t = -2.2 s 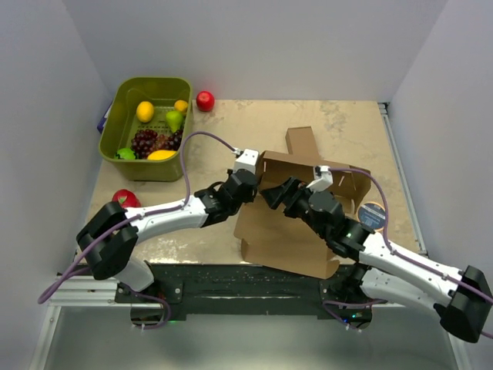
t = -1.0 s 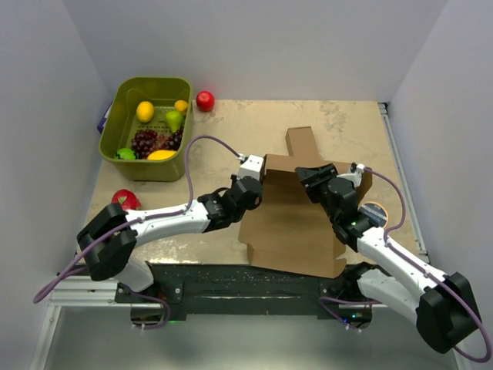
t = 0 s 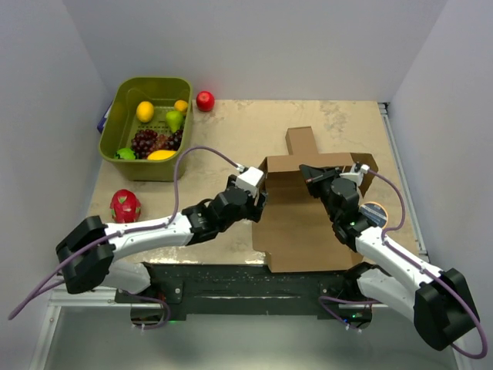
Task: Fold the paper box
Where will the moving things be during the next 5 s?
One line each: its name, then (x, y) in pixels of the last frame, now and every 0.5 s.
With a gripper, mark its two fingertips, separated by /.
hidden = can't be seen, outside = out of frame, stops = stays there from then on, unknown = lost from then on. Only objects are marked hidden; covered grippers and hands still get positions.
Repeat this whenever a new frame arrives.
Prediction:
large unfolded cardboard box: (309, 210) (309, 210) (310, 210) (310, 208) (309, 206) (307, 204) (307, 203) (307, 201) (305, 201) (291, 203) (274, 206)
robot's left gripper: (246, 191)/(264, 201) (235, 181)/(252, 190) (251, 179)/(265, 189) (262, 176)/(272, 184) (265, 175)/(274, 182) (266, 172)/(273, 176) (264, 172)/(271, 176) (266, 169)/(274, 174) (268, 168)/(269, 168) (256, 169)/(257, 170) (231, 177)/(232, 178)
robot's right gripper: (302, 166)/(302, 166) (302, 166)/(302, 166) (302, 166)/(302, 166) (302, 167)/(302, 167) (301, 167)/(301, 167) (301, 166)/(301, 166) (299, 166)/(299, 167) (299, 166)/(299, 166) (300, 165)/(300, 166) (287, 159)/(299, 172) (304, 171)/(328, 177)

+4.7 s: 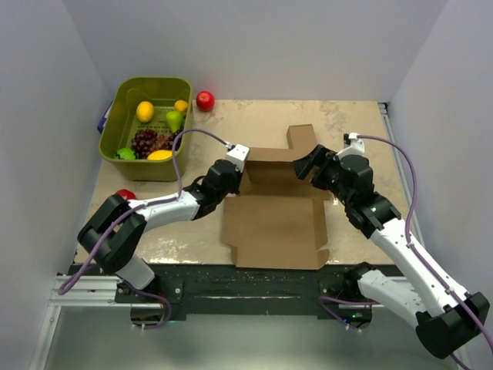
large unfolded cardboard box: (277, 205) (271, 207) (266, 209) (263, 208) (260, 211) (259, 214) (258, 216) (258, 218) (259, 218) (258, 216) (255, 215)
robot's left gripper: (238, 175)/(239, 175) (225, 177)/(226, 178) (224, 180)/(225, 181) (221, 179)/(223, 179) (222, 175)/(223, 175) (222, 179)/(223, 179) (222, 181)/(223, 181) (221, 184)/(222, 184) (219, 183)/(220, 183) (221, 182)/(222, 182) (216, 182)/(217, 182)
robot's right gripper: (293, 162)/(314, 169) (316, 174)/(343, 180) (319, 184)/(340, 189) (326, 182)/(326, 182) (325, 185)/(327, 186) (302, 173)/(324, 180) (282, 170)/(291, 183) (285, 165)/(288, 176) (288, 169)/(289, 170) (293, 172)/(293, 172) (293, 160)/(301, 175)

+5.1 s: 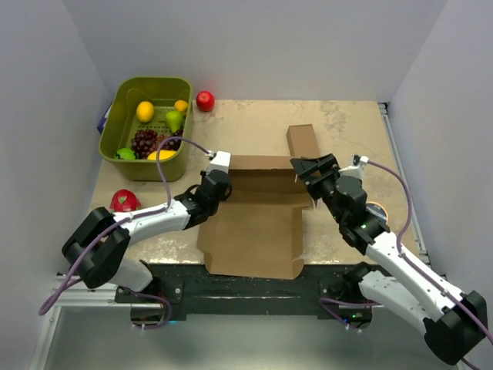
large unfolded cardboard box: (255, 214) (250, 219) stops
robot's left gripper: (215, 181)/(216, 182) (211, 183)/(212, 183) (212, 184)/(213, 185) (209, 183)/(210, 183) (208, 182)/(209, 182) (200, 184)/(221, 189) (196, 157)/(221, 161) (194, 157)/(215, 159) (198, 159)/(215, 162) (202, 158)/(216, 161) (206, 161)/(215, 163)
robot's right gripper: (292, 159)/(302, 174) (307, 176)/(330, 186) (308, 189)/(328, 196) (318, 194)/(318, 194) (318, 194)/(318, 194) (314, 187)/(321, 188) (311, 179)/(335, 183) (298, 169)/(318, 174) (282, 179)/(300, 184) (280, 180)/(297, 187) (281, 179)/(294, 186)

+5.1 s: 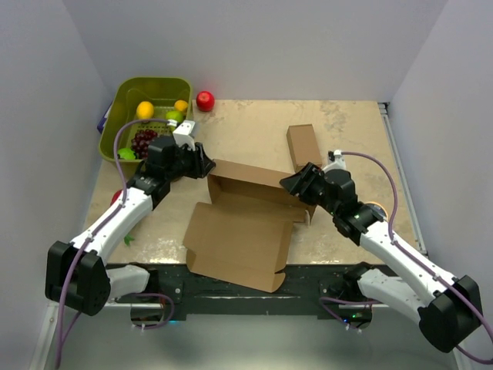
large unfolded cardboard box: (246, 220) (248, 218) (247, 212) stops
robot's left gripper: (207, 162)/(214, 164) (208, 164)/(212, 165) (195, 158)/(205, 159) (197, 160)/(209, 162) (204, 163)/(210, 164) (205, 163)/(209, 164) (205, 162)/(209, 163) (205, 162)/(209, 163) (205, 163)/(209, 163) (203, 162)/(207, 163) (201, 162)/(205, 163)
robot's right gripper: (282, 180)/(293, 186) (282, 175)/(286, 177) (279, 163)/(281, 165) (279, 161)/(281, 162) (280, 161)/(281, 162) (279, 159)/(286, 163) (297, 171)/(306, 171) (281, 214)/(285, 214) (291, 231)/(295, 231) (287, 228)/(300, 229) (295, 193)/(305, 196)

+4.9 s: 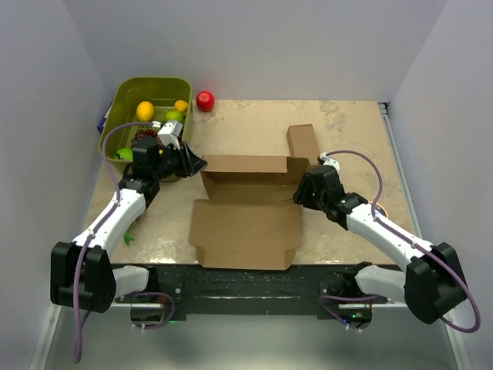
large unfolded cardboard box: (248, 210) (249, 208) (251, 203) stops
small closed cardboard box: (304, 148) (304, 148) (303, 143) (303, 137) stops
robot's right gripper: (295, 196)/(305, 198) (307, 171)/(314, 173) (293, 155)/(299, 155) (277, 155)/(285, 156) (284, 170)/(297, 173) (286, 171)/(299, 173) (287, 173)/(294, 174) (275, 175)/(282, 175) (279, 176)/(288, 177) (291, 171)/(301, 173) (286, 172)/(292, 173)

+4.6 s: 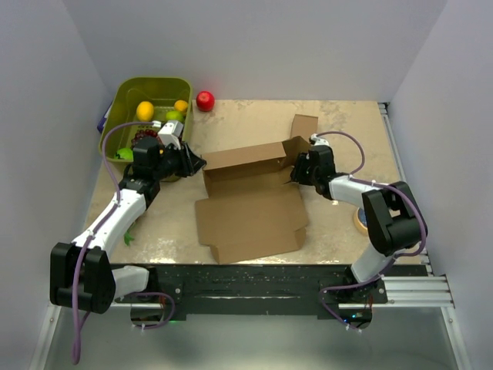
robot's left gripper: (200, 161)/(205, 162) (200, 161)/(205, 162) (200, 161)/(205, 162) (201, 161)/(205, 161) (201, 161)/(205, 161) (201, 161)/(205, 162) (201, 160)/(205, 161) (198, 158)/(206, 159) (184, 125)/(207, 130) (254, 181)/(272, 193) (282, 216)/(295, 226)
robot's right gripper: (291, 174)/(300, 175) (285, 172)/(290, 173) (273, 176)/(279, 176) (270, 178)/(283, 177) (291, 177)/(310, 179) (289, 171)/(307, 172) (296, 168)/(296, 168) (293, 170)/(293, 170) (293, 173)/(293, 173) (298, 178)/(298, 178) (297, 178)/(298, 178)

